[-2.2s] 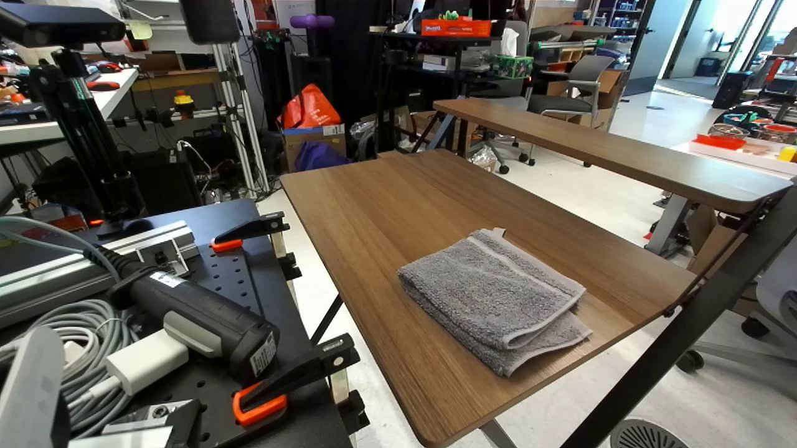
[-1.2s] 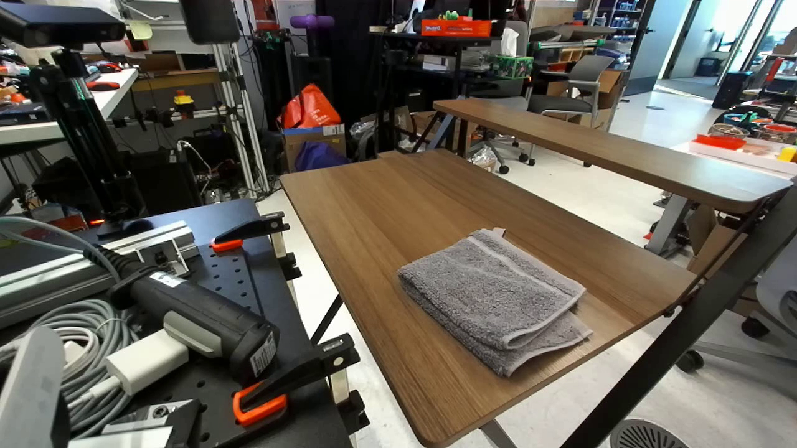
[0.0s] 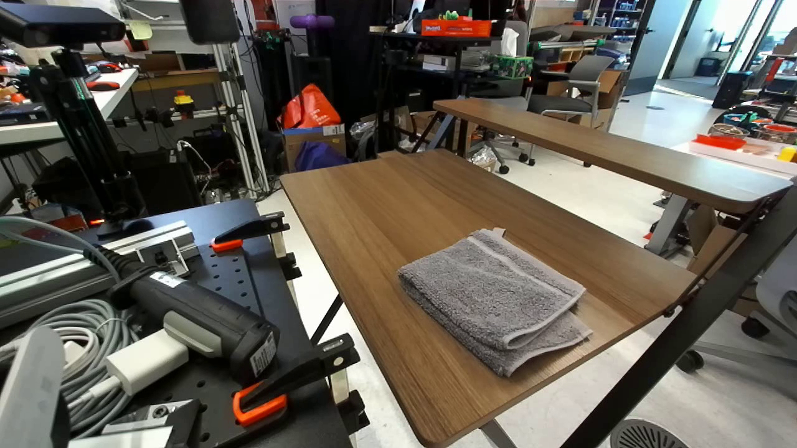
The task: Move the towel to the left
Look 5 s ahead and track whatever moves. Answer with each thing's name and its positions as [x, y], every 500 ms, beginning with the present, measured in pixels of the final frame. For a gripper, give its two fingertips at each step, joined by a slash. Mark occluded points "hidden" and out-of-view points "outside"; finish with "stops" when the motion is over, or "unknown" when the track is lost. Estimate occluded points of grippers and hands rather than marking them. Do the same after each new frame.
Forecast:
folded gray towel: [493, 300] [493, 300] [493, 300] [493, 300] [493, 300] [493, 300] [493, 300] [493, 300] [493, 295] [487, 275] [468, 241]
gripper: outside/[219, 40] outside/[219, 40] outside/[219, 40] outside/[219, 40] [336, 43]/[277, 72] [472, 240]/[391, 194] [513, 289]/[449, 238] [511, 323]/[458, 272] [516, 323]/[473, 277] [509, 297]/[473, 260] [486, 251]/[455, 226]

